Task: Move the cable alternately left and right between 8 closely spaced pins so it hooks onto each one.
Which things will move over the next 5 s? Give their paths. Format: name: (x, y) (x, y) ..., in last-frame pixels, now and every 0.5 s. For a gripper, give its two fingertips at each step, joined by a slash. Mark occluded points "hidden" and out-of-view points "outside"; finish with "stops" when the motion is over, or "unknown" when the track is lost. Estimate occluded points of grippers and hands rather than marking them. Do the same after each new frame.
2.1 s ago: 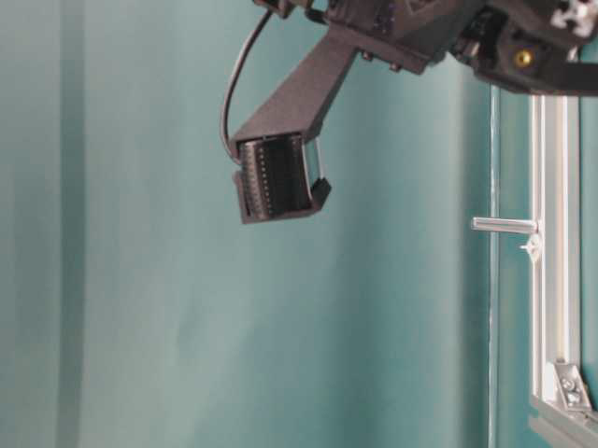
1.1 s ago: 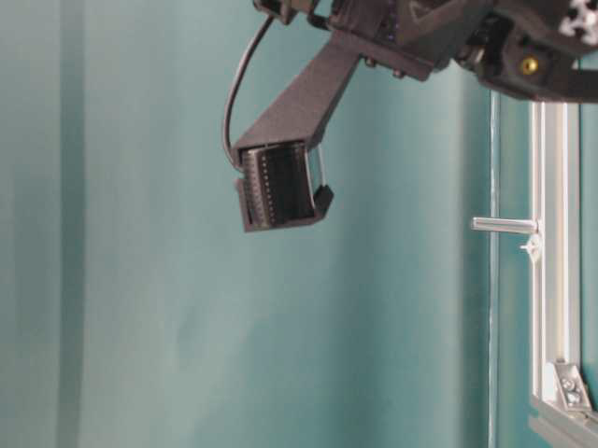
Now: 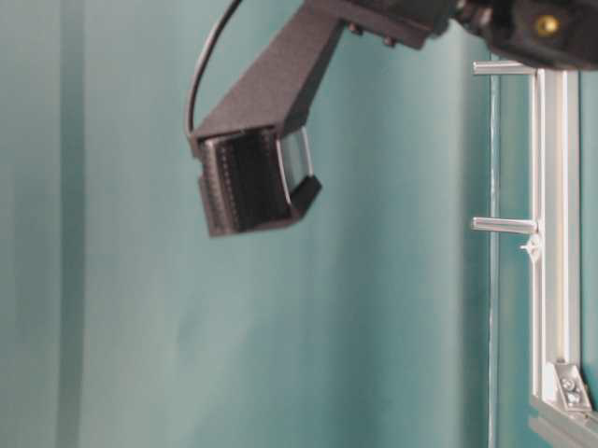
robot's right gripper: outside outside outside outside outside outside outside outside outside outside/(593, 387) outside

